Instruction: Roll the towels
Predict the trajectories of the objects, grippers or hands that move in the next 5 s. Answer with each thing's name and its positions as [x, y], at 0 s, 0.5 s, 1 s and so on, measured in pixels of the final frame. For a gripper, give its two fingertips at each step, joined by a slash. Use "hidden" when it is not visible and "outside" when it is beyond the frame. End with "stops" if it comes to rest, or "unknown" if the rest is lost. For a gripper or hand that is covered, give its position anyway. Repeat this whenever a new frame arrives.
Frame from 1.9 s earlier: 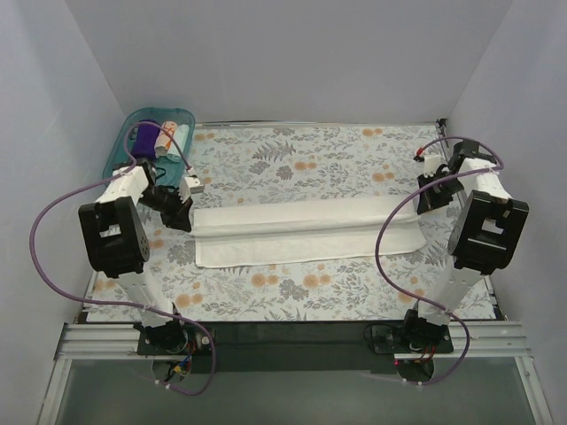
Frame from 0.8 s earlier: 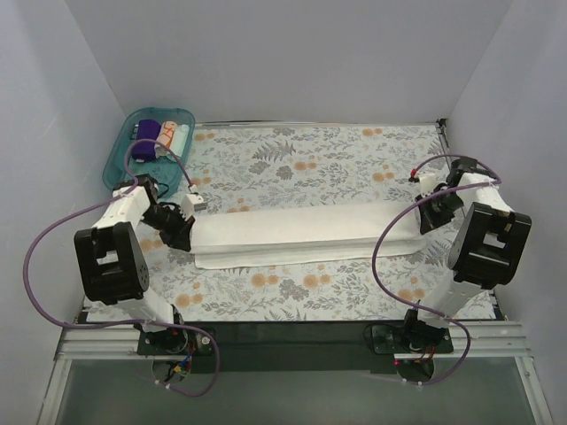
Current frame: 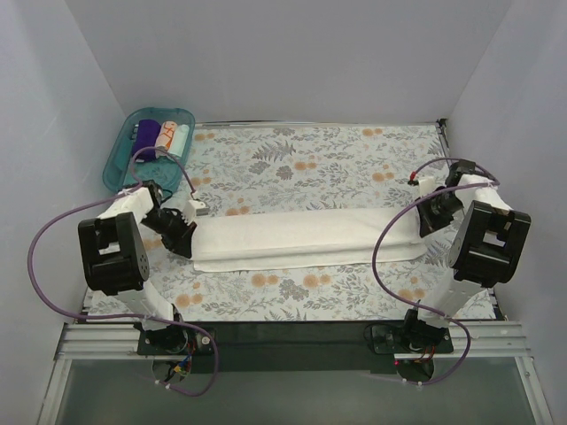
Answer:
white towel: [307, 239] [307, 239] [308, 243] [307, 245] [307, 245] [304, 240] [302, 228] stops
robot's left gripper: [190, 255]/[191, 257] [191, 255]/[192, 256] [194, 271]/[195, 273] [188, 242]/[191, 248] [205, 250]/[208, 254] [201, 252]/[204, 255] [201, 246]/[206, 249] [205, 247]/[210, 251] [204, 246]/[210, 251] [208, 236]/[215, 243] [201, 226]/[211, 253]
robot's right gripper: [422, 236]/[423, 235] [426, 233]/[428, 232] [425, 242]/[427, 241] [427, 227]/[436, 222] [410, 242]/[415, 240] [404, 233]/[411, 231] [406, 209]/[414, 207] [412, 216]/[419, 216] [408, 222]/[417, 223] [405, 227]/[415, 228] [406, 225]/[408, 225]

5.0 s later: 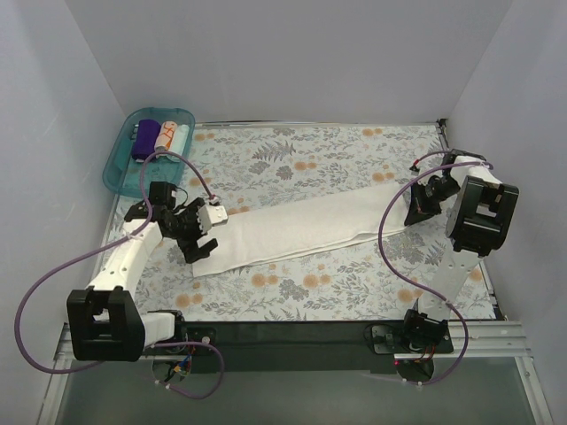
white towel: [301, 228] [304, 228] [306, 228] [307, 228] [307, 228] [308, 228] [309, 230] [311, 232] [312, 234] [316, 232] [316, 232]
robot's right gripper: [406, 224]/[408, 224] [413, 206]/[415, 206] [415, 224]/[421, 224] [409, 216]/[423, 217] [410, 211]/[414, 211] [419, 216]/[427, 216] [411, 219]/[417, 219] [420, 227]/[422, 227] [423, 236]/[425, 236] [420, 222]/[434, 220] [416, 214]/[425, 215]

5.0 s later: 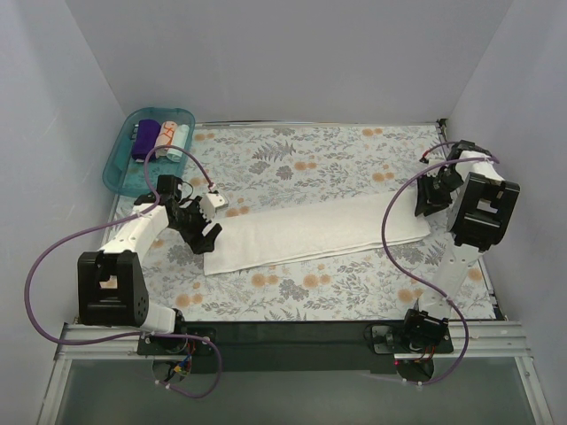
white towel: [316, 232] [321, 231] [321, 232] [313, 233] [305, 235] [302, 236] [302, 236] [302, 236] [294, 228] [288, 221] [290, 220]
robot's left gripper: [203, 231]/[214, 249] [202, 225]/[215, 245] [202, 220]/[216, 238] [202, 220]/[216, 237] [201, 220]/[215, 238] [201, 220]/[215, 238] [203, 220]/[216, 237] [227, 248]/[228, 251] [230, 250]/[232, 251] [231, 172]/[238, 179] [241, 200]/[245, 203]
robot's right gripper: [416, 215]/[424, 215] [425, 211]/[427, 211] [403, 207]/[404, 207] [363, 217]/[364, 217] [349, 225]/[350, 225] [342, 216]/[347, 215] [352, 204]/[353, 204] [354, 204]/[356, 203] [365, 207]/[367, 207] [346, 265]/[348, 264] [344, 254]/[348, 253]

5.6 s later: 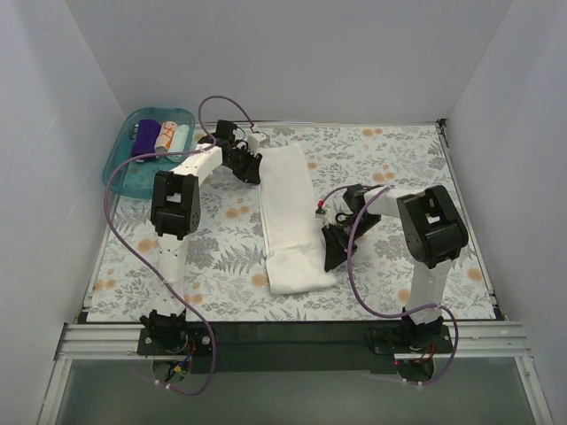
robot's left gripper: [256, 181]/[259, 183] [241, 162]/[253, 182] [236, 189]/[246, 212] [236, 190]/[246, 212] [236, 196]/[244, 218] [283, 260]/[281, 268] [289, 297]/[287, 300] [302, 283]/[293, 307] [303, 282]/[301, 286] [297, 286]/[297, 289] [300, 277]/[299, 279]
robot's right gripper: [326, 269]/[329, 268] [325, 231]/[332, 225] [318, 242]/[324, 239] [320, 241]/[321, 241] [322, 245]/[328, 242] [315, 229]/[317, 228] [311, 272]/[312, 272] [305, 250]/[306, 249] [305, 260]/[307, 260] [308, 265]/[310, 263] [333, 229]/[340, 223]

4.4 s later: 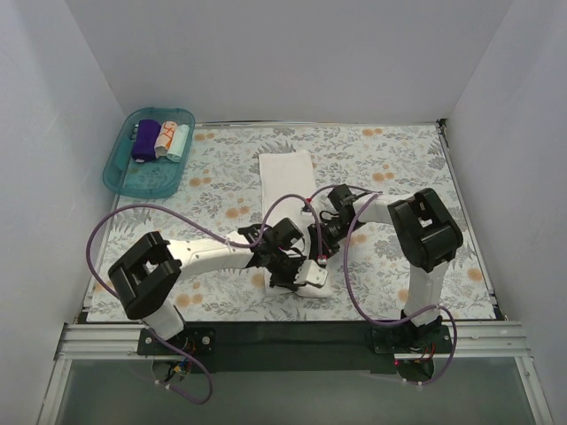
robot's left gripper: [298, 288]/[297, 291] [301, 281]/[300, 283] [295, 263]/[294, 265] [293, 262]/[291, 265] [271, 253]/[269, 262] [258, 233]/[257, 253] [282, 257]/[276, 280] [289, 267]/[285, 281] [290, 269]/[289, 274] [289, 279]/[289, 281] [288, 278]/[287, 279]
robot's right gripper: [307, 267]/[309, 266] [331, 229]/[338, 224] [327, 249]/[333, 239] [314, 262]/[315, 260] [314, 262]/[315, 261] [311, 262]/[312, 261] [310, 262]/[311, 261] [310, 262]/[310, 261] [316, 257]/[321, 253] [333, 242]/[343, 214] [314, 272]/[315, 252]

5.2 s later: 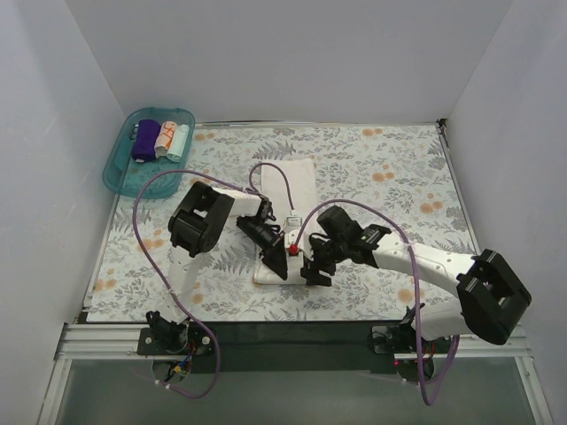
robot's left gripper: [287, 278]/[287, 278] [284, 277]/[283, 279] [259, 266]/[259, 273] [268, 252]/[264, 276] [276, 276]/[275, 281] [278, 275]/[278, 278] [278, 275]/[278, 276] [278, 276]/[278, 277] [263, 249]/[262, 265] [258, 255]/[253, 284] [278, 268]/[269, 294]
robot's right gripper: [306, 283]/[306, 261] [304, 277]/[304, 275] [305, 280]/[305, 278] [305, 281]/[305, 280] [304, 281]/[304, 281] [317, 277]/[319, 267] [320, 271]/[323, 247] [307, 281]/[306, 265] [308, 281]/[307, 277] [303, 281]/[303, 279] [303, 285]/[303, 284]

